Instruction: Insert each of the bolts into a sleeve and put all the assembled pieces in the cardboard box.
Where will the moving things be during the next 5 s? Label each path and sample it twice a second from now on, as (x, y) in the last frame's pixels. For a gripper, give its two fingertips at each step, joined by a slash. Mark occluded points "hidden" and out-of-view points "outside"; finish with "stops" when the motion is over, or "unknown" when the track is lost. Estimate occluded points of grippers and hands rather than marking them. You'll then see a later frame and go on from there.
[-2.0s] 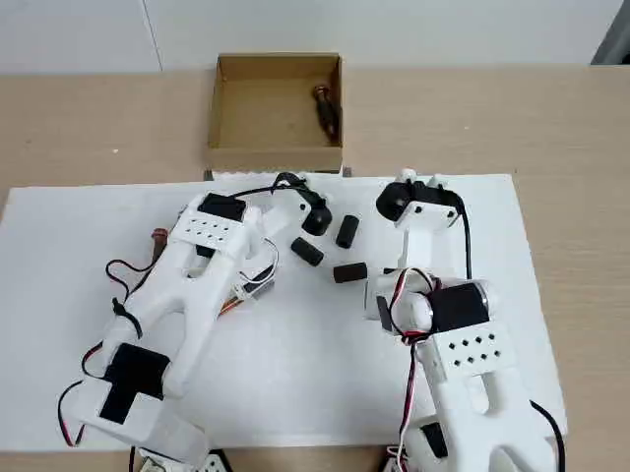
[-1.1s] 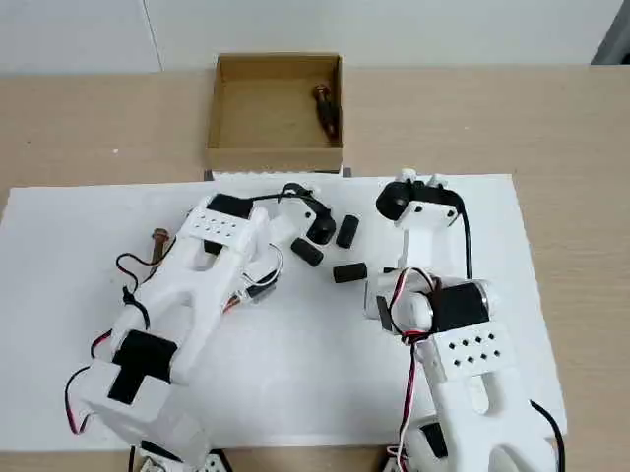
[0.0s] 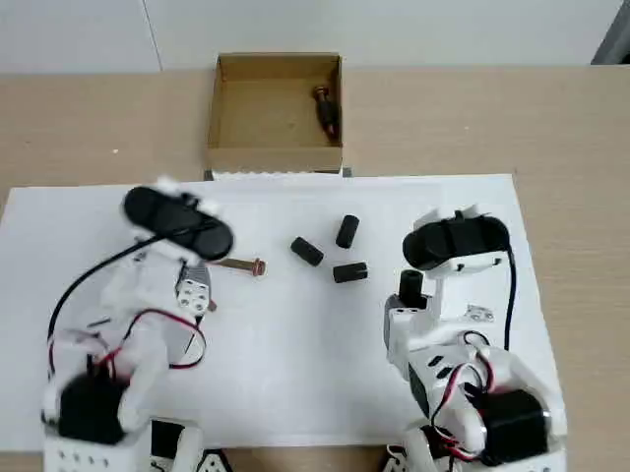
copper-colored bolt: hidden (176, 273) (209, 272) (242, 271) (259, 277) (271, 289) (273, 294) (271, 297) (270, 300) (280, 310) (287, 318)
black sleeve: (411, 287) (396, 281) (324, 288) (289, 308) (283, 310) (287, 309) (288, 309) (287, 309) (286, 310) hidden hidden
left gripper: (184, 245)/(199, 248) (162, 255)/(179, 253) (190, 258)/(209, 250) (222, 257)/(243, 249) (239, 262)/(260, 254) (254, 275)/(275, 269) (256, 277)/(279, 274) (254, 276)/(279, 275) (253, 275)/(279, 276) (265, 293)/(288, 289) (265, 298)/(296, 303)
right gripper: (397, 295)/(421, 296) (380, 273)/(406, 277) (314, 297)/(335, 287) (281, 319)/(300, 305) (274, 321)/(294, 306) (278, 319)/(297, 304) (278, 319)/(298, 304) (278, 319)/(298, 304) (278, 320)/(297, 305) stops

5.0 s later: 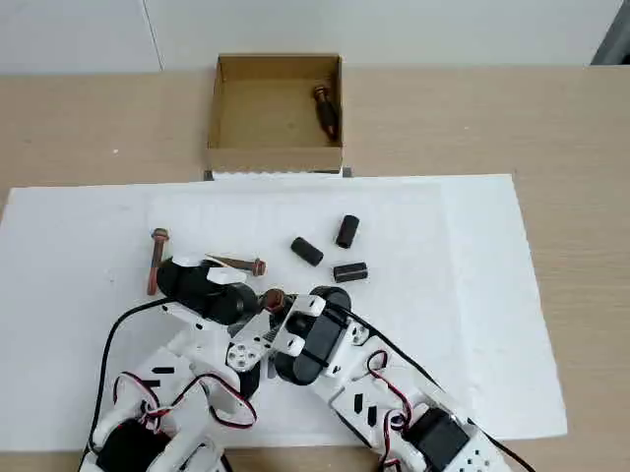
copper-colored bolt: (287, 318) (288, 319) hidden (311, 299) (355, 281) (356, 230) (327, 156) (301, 108) (293, 106) hidden hidden
black sleeve: hidden (289, 317) hidden hidden (372, 275) (355, 230) (327, 156) (300, 106) (292, 105) hidden hidden
left gripper: (265, 298)/(296, 303) (240, 285)/(289, 318) (235, 267)/(282, 282) (183, 259)/(204, 256) (155, 264)/(171, 264) (145, 267)/(158, 269) (147, 269)/(160, 271) stops
right gripper: (278, 324)/(297, 310) (279, 325)/(298, 311) (278, 324)/(297, 309) (299, 308)/(320, 293) (339, 285)/(364, 278) (340, 235)/(366, 230) (315, 167)/(339, 160) (292, 118)/(313, 112) (284, 117)/(306, 109) (284, 123)/(314, 114) (297, 145)/(326, 137)

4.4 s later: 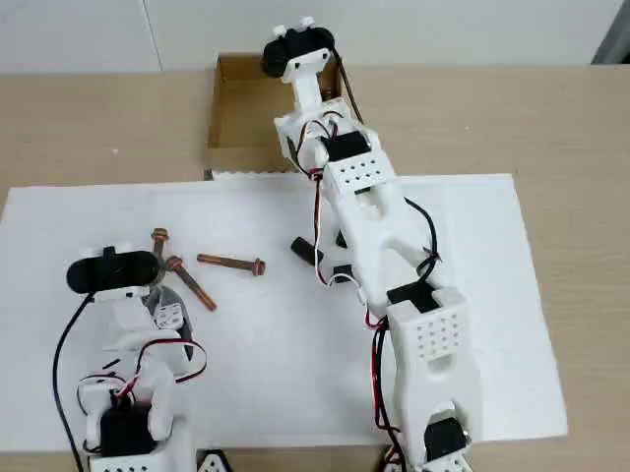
right gripper: (282, 119)/(311, 109) (294, 141)/(323, 132) (307, 162)/(335, 155) (320, 184)/(348, 178) (337, 246)/(353, 226) (342, 278)/(349, 251) (343, 282)/(348, 255) (347, 284)/(348, 260) (340, 271)/(344, 250) (348, 259)/(357, 240) (384, 260)/(399, 244)

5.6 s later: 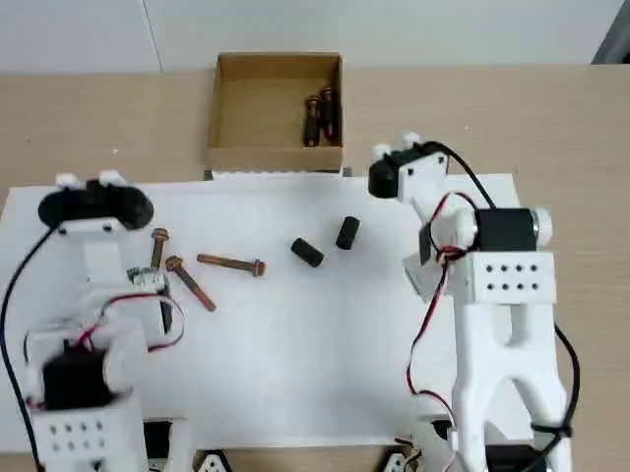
black sleeve: hidden hidden hidden hidden hidden hidden (438, 298) (440, 303) (428, 291) (412, 274) hidden
copper-colored bolt: (156, 261) hidden (156, 261) (156, 261) (156, 261) (157, 254) (144, 238) (149, 253) hidden hidden hidden
left gripper: (131, 260)/(147, 260) (137, 240)/(163, 239) (141, 228)/(171, 227) (139, 227)/(164, 227) (148, 253)/(168, 255) (150, 251)/(166, 254) (139, 224)/(154, 227) (144, 231)/(160, 234) (149, 243)/(164, 244) (152, 253)/(165, 253) (182, 253)/(198, 250)
right gripper: (421, 280)/(439, 268) (421, 303)/(440, 291) (420, 306)/(439, 294) (420, 306)/(439, 294) (420, 306)/(439, 294) (420, 306)/(439, 294) (427, 311)/(448, 299) (429, 316)/(451, 304) (415, 300)/(439, 294) (398, 279)/(423, 280) (348, 286)/(372, 281)

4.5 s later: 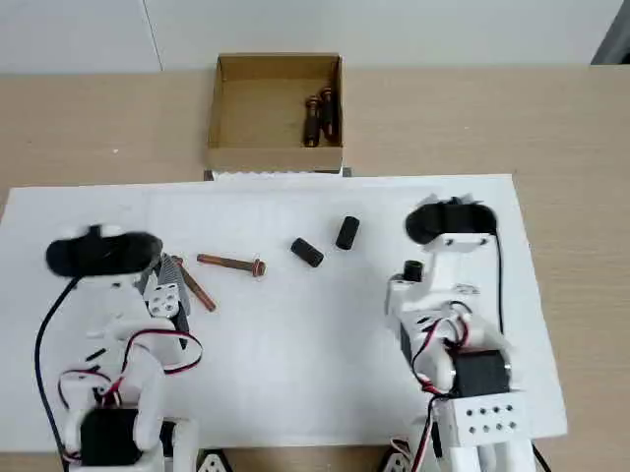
black sleeve: (412, 274) hidden hidden hidden hidden hidden hidden hidden hidden (349, 239) (324, 173)
copper-colored bolt: hidden hidden hidden (246, 259) (250, 265) (261, 279) (268, 295) (271, 299) (302, 276) (351, 242) (325, 174)
left gripper: (152, 253)/(165, 253) (182, 253)/(198, 250) (212, 253)/(231, 247) (231, 251)/(252, 244) (235, 256)/(256, 250) (243, 270)/(264, 266) (241, 272)/(271, 284) (231, 262)/(253, 270) (201, 261)/(213, 262) (157, 268)/(171, 270) (162, 272)/(176, 274)
right gripper: (398, 279)/(423, 280) (348, 286)/(372, 281) (299, 292)/(320, 282) (265, 299)/(285, 285) (261, 303)/(281, 288) (260, 306)/(279, 292) (259, 310)/(279, 295) (261, 308)/(281, 294) (289, 283)/(311, 272) (334, 244)/(360, 239) (310, 181)/(335, 176)

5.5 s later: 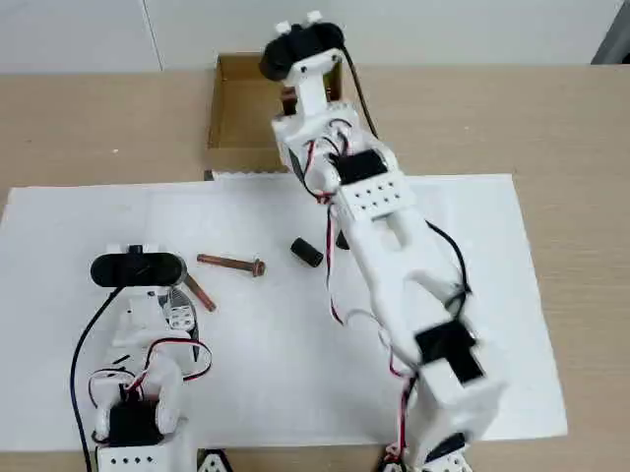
black sleeve: (291, 111) hidden hidden hidden hidden (295, 125) stops
right gripper: (282, 121)/(303, 114) (279, 128)/(301, 119) (276, 135)/(299, 123) (276, 145)/(301, 131) (286, 169)/(314, 158) (308, 206)/(338, 202) (324, 230)/(357, 232) (330, 232)/(359, 236) (332, 230)/(359, 235) (333, 227)/(355, 231) (319, 201)/(341, 203)

